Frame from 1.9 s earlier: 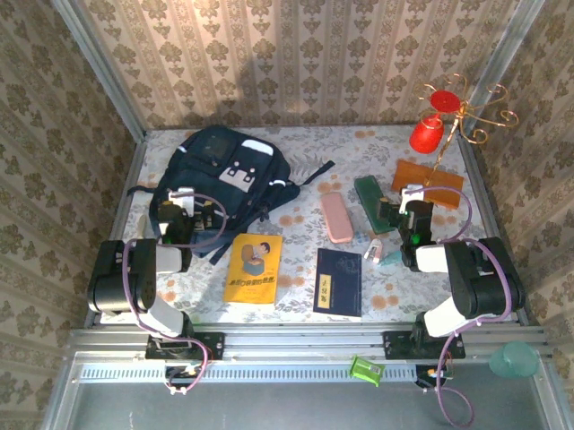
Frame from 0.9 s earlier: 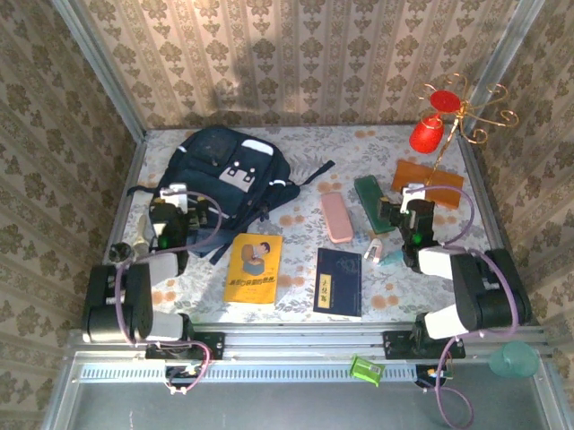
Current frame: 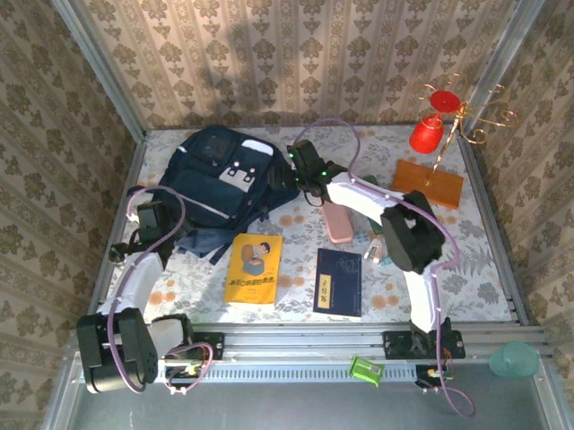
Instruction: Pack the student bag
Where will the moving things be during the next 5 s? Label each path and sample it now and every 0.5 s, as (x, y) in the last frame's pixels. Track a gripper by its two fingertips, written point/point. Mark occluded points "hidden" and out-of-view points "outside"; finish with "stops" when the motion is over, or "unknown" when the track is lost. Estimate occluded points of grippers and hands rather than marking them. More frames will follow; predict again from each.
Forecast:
navy blue backpack: (222, 186) (222, 186) (262, 168) (265, 170) (265, 170) (288, 170) (288, 170) (281, 169) stops
robot's left gripper: (154, 239)/(180, 219) (176, 237)/(195, 220) (208, 197)/(227, 182) (185, 181)/(210, 166) (216, 227)/(239, 213) (239, 201)/(261, 192) (246, 224)/(265, 225) (268, 209)/(280, 213) (270, 197)/(279, 200) (274, 192)/(283, 194) (278, 190)/(278, 191)
robot's right gripper: (277, 177)/(300, 176) (279, 175)/(284, 177) (305, 150)/(306, 151) (313, 163)/(314, 164) (310, 159)/(311, 160) (326, 167)/(327, 168) (327, 167)/(328, 168) (315, 159)/(316, 160) stops

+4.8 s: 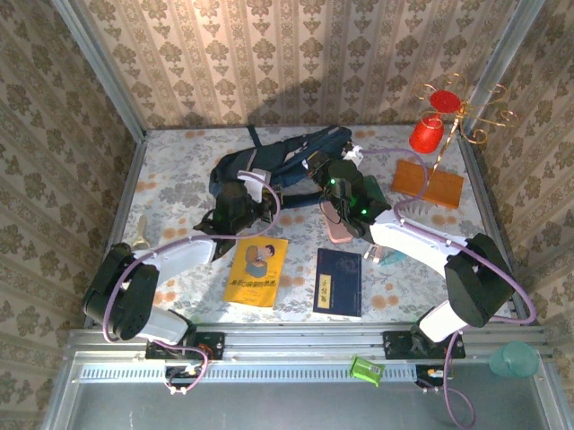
robot's left gripper: (276, 190)/(281, 192) (268, 194)/(269, 194) (248, 198)/(249, 198) (260, 214)/(260, 215) (268, 215)/(268, 215) (268, 215)/(269, 215) (261, 219)/(261, 219) (242, 224)/(242, 224) (250, 227)/(250, 227) (248, 228)/(248, 228) (241, 228)/(241, 228)
robot's right gripper: (314, 156)/(315, 157) (315, 156)/(316, 157) (323, 155)/(325, 156) (324, 148)/(330, 152) (314, 180)/(340, 189) (285, 200)/(308, 211) (293, 200)/(296, 202) (319, 195)/(321, 196) (304, 203)/(324, 213) (297, 213)/(304, 216) (323, 199)/(324, 199)

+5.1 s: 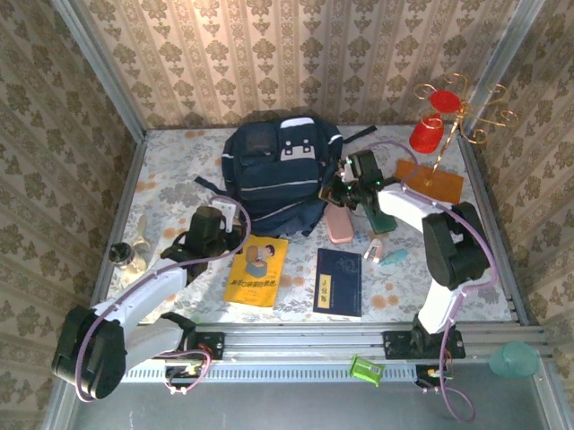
navy blue backpack: (280, 176) (270, 177) (268, 177) (270, 176) (276, 171) (268, 174) (268, 174) (269, 173) (271, 171) (262, 173) (255, 174)
robot's left gripper: (243, 228)/(243, 228) (254, 228)/(254, 228) (256, 226)/(256, 226) (249, 226)/(249, 226) (238, 219)/(238, 219) (258, 220)/(258, 220) (260, 220)/(260, 220) (258, 221)/(258, 221) (230, 217)/(230, 217) (196, 221)/(215, 215) (217, 205)/(240, 203)
robot's right gripper: (323, 196)/(323, 196) (320, 195)/(340, 202) (287, 228)/(309, 236) (304, 214)/(305, 214) (330, 194)/(330, 195) (334, 187)/(343, 190) (303, 212)/(324, 222) (294, 213)/(301, 217) (305, 206)/(306, 207) (283, 215)/(287, 216) (298, 208)/(314, 209)

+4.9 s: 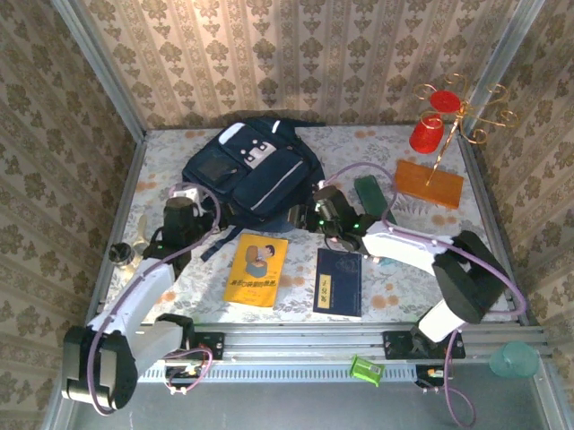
navy blue backpack: (256, 174) (254, 175) (254, 176) (255, 176) (255, 176) (256, 172) (246, 172) (236, 172) stops
yellow book: (256, 271) (256, 271) (256, 271) (256, 271) (256, 271) (256, 271) (256, 271) (256, 271) (256, 271) (266, 269) (274, 264)
robot's left gripper: (203, 213)/(226, 207) (259, 193)/(281, 200) (273, 193)/(286, 200) (259, 177)/(259, 177) (240, 149)/(240, 149) (238, 140)/(239, 140) (207, 178)/(227, 175) (221, 256)/(241, 250) (234, 263)/(247, 259) (236, 260)/(252, 255) (245, 255)/(261, 250)
robot's right gripper: (294, 215)/(311, 217) (311, 200)/(320, 202) (312, 207)/(319, 209) (312, 209)/(324, 209) (301, 204)/(315, 202) (307, 211)/(323, 209) (291, 238)/(309, 235) (269, 267)/(289, 268) (277, 265)/(283, 266) (283, 258)/(284, 258) (290, 246)/(290, 246)

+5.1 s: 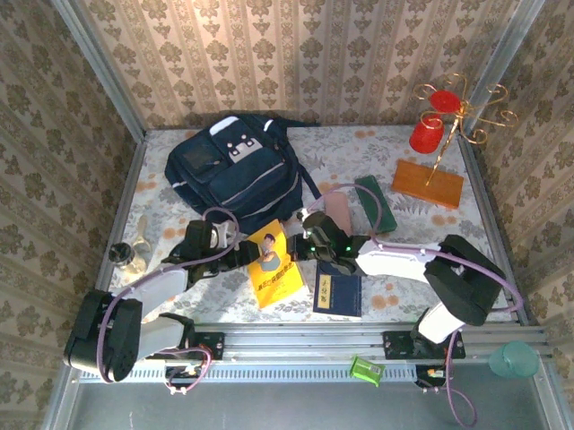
yellow book: (274, 263) (274, 269) (271, 267) (267, 264) (267, 263) (270, 262) (268, 254) (266, 244) (262, 234) (267, 230) (269, 222)
robot's left gripper: (245, 256)/(260, 251) (244, 256)/(260, 251) (243, 254)/(259, 249) (236, 255)/(253, 249) (241, 257)/(255, 249) (242, 256)/(256, 249) (234, 248)/(249, 239) (244, 234)/(253, 227) (250, 221)/(252, 217) (252, 215)/(252, 214) (253, 207)/(254, 206)
robot's right gripper: (288, 246)/(289, 245) (286, 256)/(297, 253) (287, 258)/(291, 257) (285, 248)/(286, 248) (283, 245)/(283, 245) (279, 250)/(284, 249) (277, 241)/(278, 241) (274, 229)/(275, 229) (279, 218)/(280, 218) (284, 215)/(296, 214) (269, 222)/(279, 220)

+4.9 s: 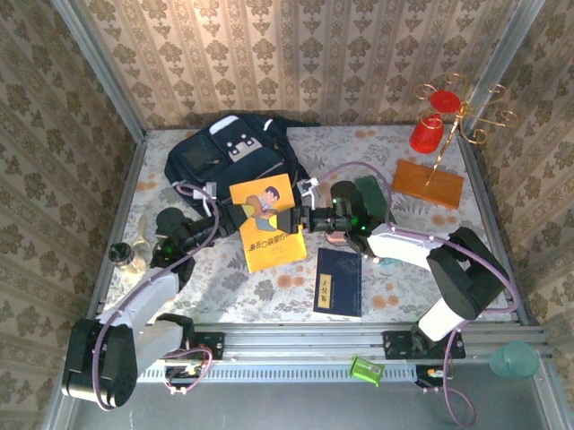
navy blue backpack: (236, 172) (236, 172) (236, 172) (236, 172) (237, 174) (240, 177) (248, 184) (249, 184) (246, 185) (243, 187) (241, 184)
yellow book: (268, 223) (275, 215) (329, 194) (338, 202) (326, 207) (295, 213) (263, 184) (244, 179) (244, 179) (244, 178) hidden
robot's left gripper: (253, 208)/(254, 207) (249, 197)/(255, 193) (249, 182)/(274, 189) (265, 189)/(275, 196) (270, 184)/(270, 184) (268, 149)/(268, 149) (262, 135)/(262, 135) (263, 137)/(263, 137) (246, 134)/(246, 134) (237, 148)/(239, 149) (262, 205)/(287, 212)
robot's right gripper: (271, 222)/(283, 220) (283, 210)/(284, 211) (336, 190)/(339, 192) (344, 200)/(348, 201) (339, 203)/(342, 205) (301, 207)/(304, 209) (269, 183)/(272, 186) (261, 164)/(263, 167) (266, 174)/(274, 182) (290, 186)/(301, 190) (343, 258)/(367, 258)

